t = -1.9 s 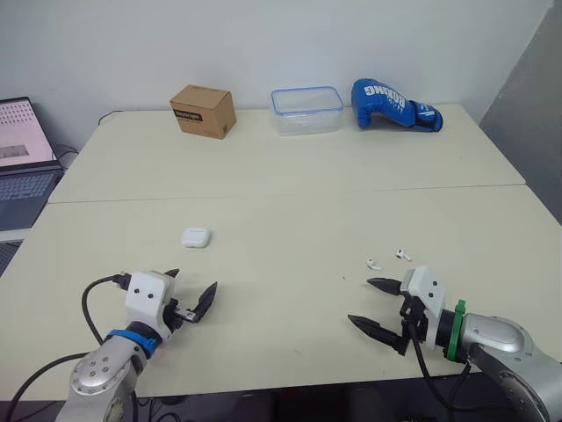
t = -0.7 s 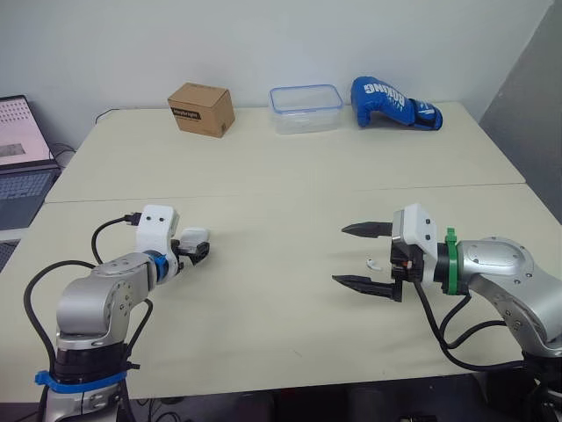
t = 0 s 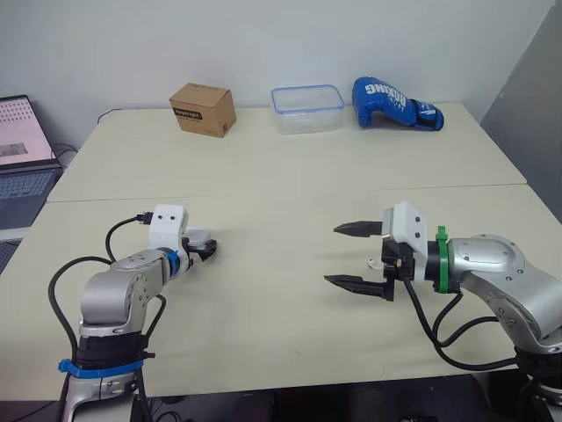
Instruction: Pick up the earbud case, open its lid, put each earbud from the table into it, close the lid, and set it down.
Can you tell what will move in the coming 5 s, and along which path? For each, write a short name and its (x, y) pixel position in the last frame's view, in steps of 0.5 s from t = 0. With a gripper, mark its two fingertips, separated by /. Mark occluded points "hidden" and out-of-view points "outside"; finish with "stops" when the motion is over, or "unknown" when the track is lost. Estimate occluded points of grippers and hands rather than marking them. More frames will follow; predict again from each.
white earbud case: (196, 237) (198, 237) (202, 238) (222, 232) (273, 221) (304, 220) (315, 224) (319, 226) (323, 234) (322, 243) (316, 248)
left gripper: (180, 237)/(216, 242) (185, 236)/(218, 239) (188, 236)/(216, 240) (213, 226)/(234, 240) (271, 205)/(280, 237) (306, 201)/(307, 238) (317, 206)/(317, 243) (321, 207)/(321, 245) (302, 208)/(307, 250) (293, 217)/(298, 257) (297, 233)/(301, 262)
right gripper: (333, 230)/(323, 277) (332, 229)/(320, 273) (336, 225)/(323, 269) (343, 221)/(331, 256) (342, 229)/(334, 247) (318, 235)/(314, 237) (312, 233)/(306, 234) (311, 232)/(305, 232) (316, 239)/(311, 243) (319, 244)/(313, 254) (317, 243)/(311, 259)

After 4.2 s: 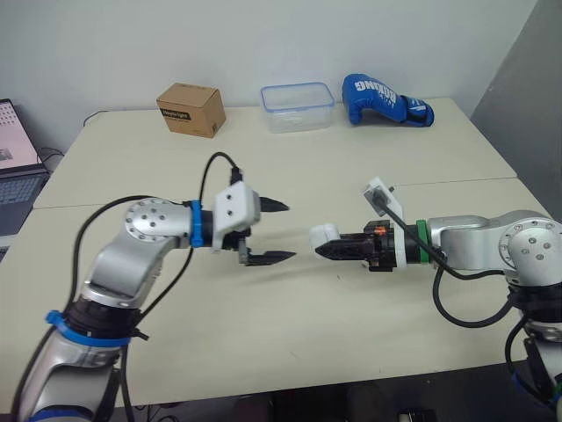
white earbud case: (325, 240) (319, 245) (314, 250) (308, 248) (306, 251) (306, 251) (304, 254) (304, 247) stops
left gripper: (290, 208)/(297, 253) (295, 224)/(300, 259) (299, 239)/(302, 264) (300, 240)/(305, 261) (300, 244)/(305, 260) (300, 244)/(305, 260) (296, 246)/(301, 263) (298, 241)/(303, 256) stops
right gripper: (320, 244)/(314, 251) (318, 244)/(312, 256) (316, 243)/(310, 261) (312, 241)/(306, 260) (309, 244)/(303, 263) (309, 244)/(303, 263) (304, 242)/(302, 272) (315, 227)/(309, 256) (315, 225)/(308, 252) (313, 225)/(305, 252) (311, 224)/(302, 251)

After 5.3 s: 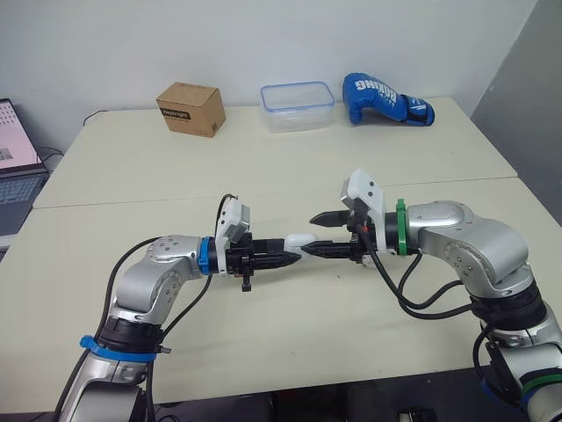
white earbud case: (301, 246) (301, 248) (288, 227) (289, 225) (290, 224) (291, 223) (292, 222) (292, 222) (291, 225) stops
white earbud: (368, 262) (368, 262) (368, 262) (368, 262) (368, 262) (368, 262) (371, 263) (393, 281) (401, 291) hidden hidden
left gripper: (297, 243)/(302, 257) (298, 247)/(302, 261) (284, 229)/(291, 241) (286, 228)/(292, 241) (287, 227)/(293, 240) (288, 226)/(294, 238) (288, 225)/(294, 237) (288, 225)/(294, 238) stops
right gripper: (309, 222)/(300, 248) (311, 208)/(300, 233) (362, 205)/(353, 230) (363, 238)/(359, 263) (363, 248)/(360, 269) (362, 252)/(360, 268) (364, 257)/(363, 267) (386, 276)/(387, 288) (391, 283)/(397, 302) (393, 283)/(400, 306) (395, 282)/(403, 307)

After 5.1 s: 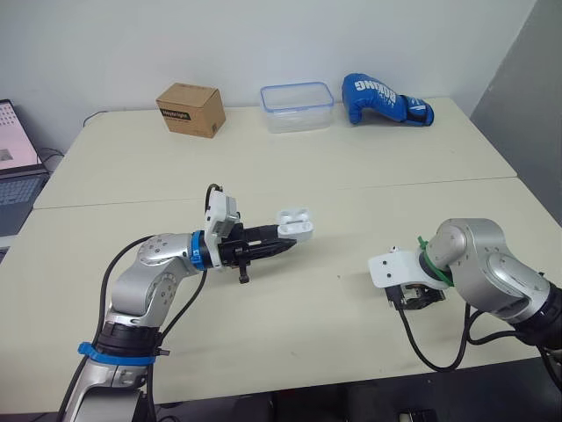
white earbud case: (295, 226) (295, 226) (295, 226) (296, 225) (295, 225) (294, 223) (297, 220) (301, 217) (303, 209) (303, 203) (304, 199)
white earbud: hidden hidden hidden hidden hidden (339, 273) (319, 237) (298, 201) (295, 194) stops
left gripper: (292, 228)/(298, 241) (292, 228)/(298, 241) (292, 227)/(298, 240) (292, 227)/(298, 240) (292, 227)/(298, 240) (291, 226)/(297, 238) (294, 222)/(300, 234) (297, 218)/(303, 230) (299, 211)/(305, 223) (300, 207)/(306, 219) (300, 202)/(306, 215)
right gripper: (395, 282)/(404, 308) (397, 287)/(404, 304) (398, 288)/(403, 301) (399, 290)/(402, 298) (370, 283)/(371, 291) (338, 268)/(336, 278) (319, 230)/(314, 239) (299, 193)/(291, 200) (297, 186)/(288, 193) stops

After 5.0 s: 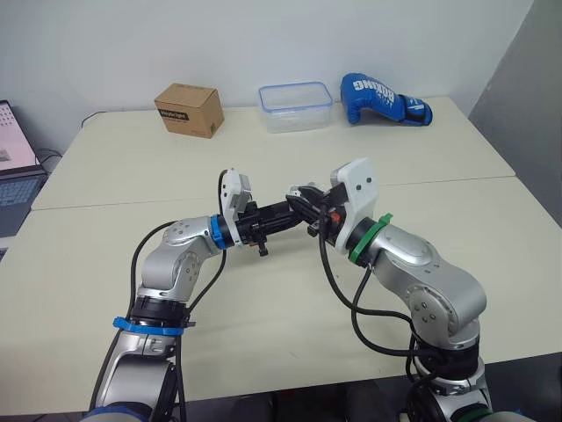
white earbud case: (304, 199) (303, 196) (299, 200) (297, 212) stops
white earbud: (295, 194) (296, 198) (292, 203) (289, 214) stops
white earbud: hidden hidden (397, 251) (397, 251) (397, 251) (397, 253) (399, 261) (401, 269) (402, 275) (402, 275) hidden
left gripper: (300, 202)/(306, 215) (300, 201)/(306, 213) (296, 204)/(303, 216) (293, 215)/(300, 228) stops
right gripper: (298, 187)/(285, 196) (313, 184)/(298, 198) (354, 193)/(346, 212) (394, 230)/(387, 243) (395, 241)/(387, 253) (394, 247)/(388, 257) (395, 256)/(392, 266) (396, 264)/(396, 275) (398, 270)/(401, 283) stops

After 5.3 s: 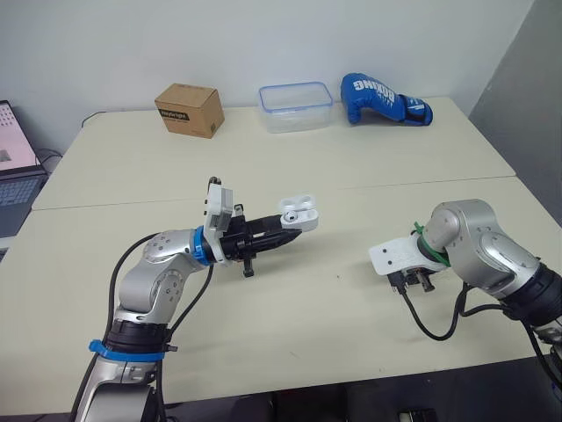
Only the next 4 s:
white earbud: hidden hidden hidden hidden hidden hidden (326, 220) (314, 202) (308, 204)
right gripper: (399, 270)/(404, 282) (399, 271)/(403, 281) (399, 273)/(401, 280) (396, 271)/(399, 278) (390, 261)/(392, 269) (357, 234)/(355, 242) (324, 211)/(318, 219) (313, 193)/(306, 201) (307, 194)/(300, 203)

